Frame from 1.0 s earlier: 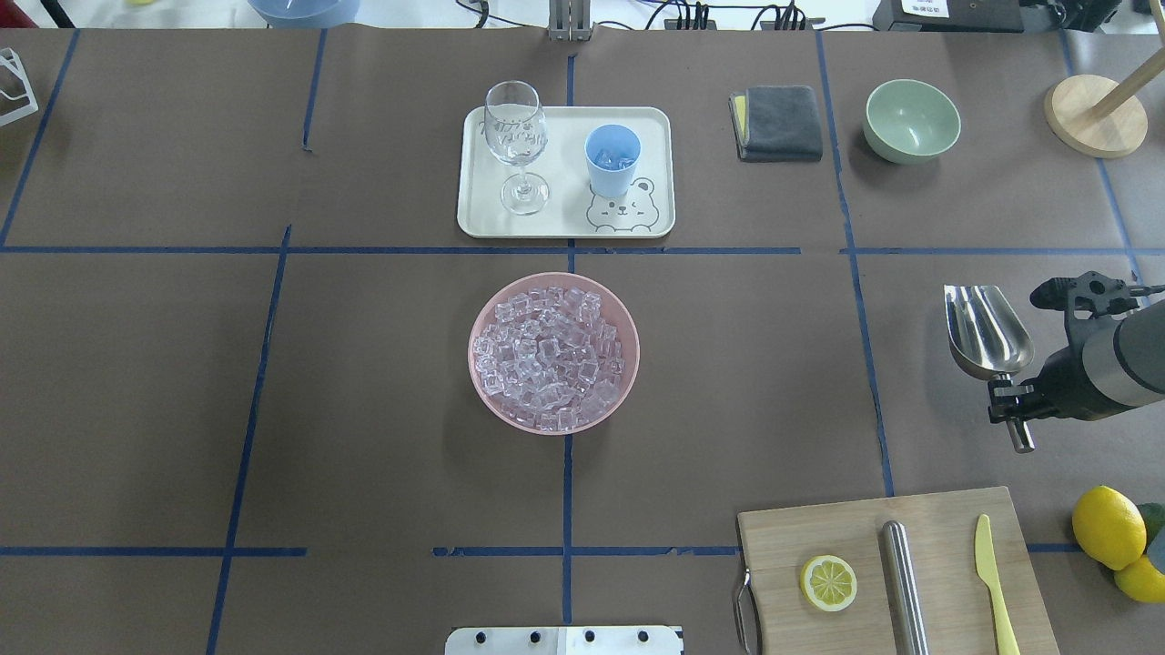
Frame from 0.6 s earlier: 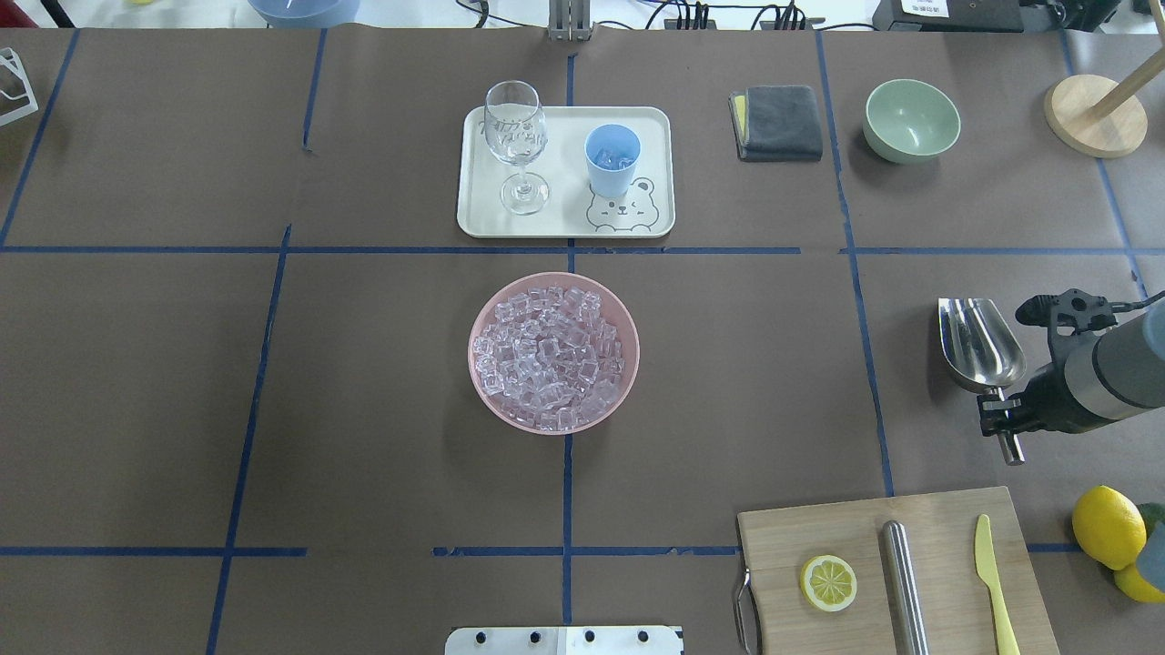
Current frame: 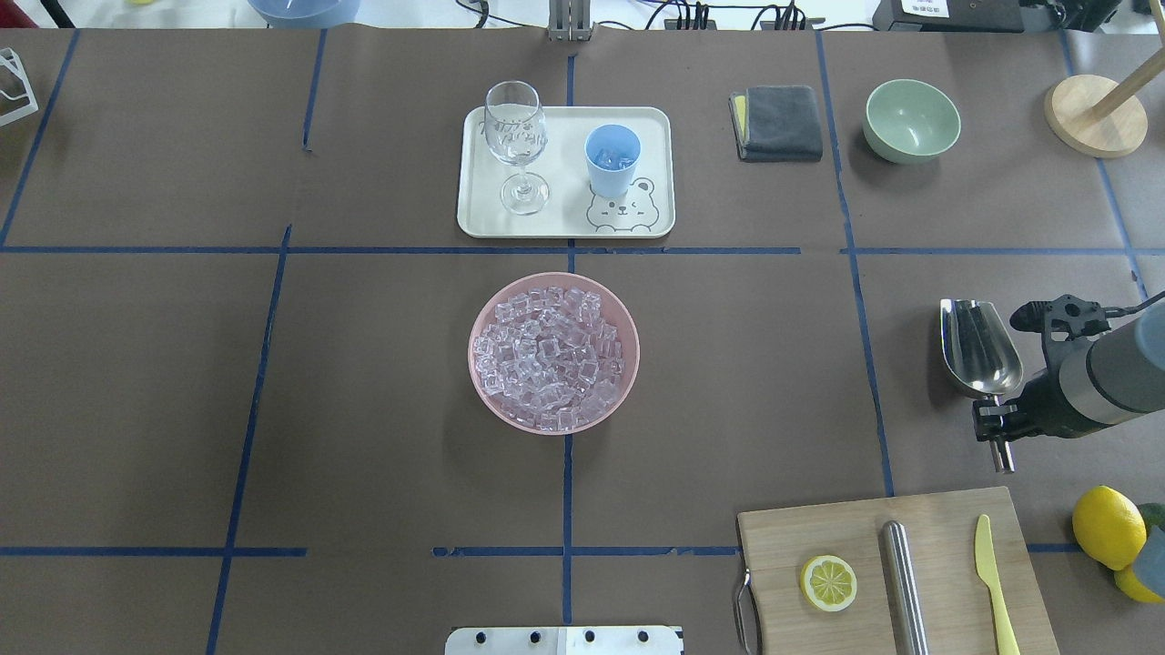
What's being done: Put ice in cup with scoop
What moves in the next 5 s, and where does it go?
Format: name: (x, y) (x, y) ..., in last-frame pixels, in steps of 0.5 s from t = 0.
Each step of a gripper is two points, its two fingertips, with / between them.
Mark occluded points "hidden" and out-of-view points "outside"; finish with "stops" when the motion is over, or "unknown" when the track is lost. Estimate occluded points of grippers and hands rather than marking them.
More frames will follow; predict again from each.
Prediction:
robot's right gripper: (965, 433)/(1011, 433) (972, 403)/(1043, 404) (1062, 353)/(1133, 339) outside outside outside outside outside outside outside outside

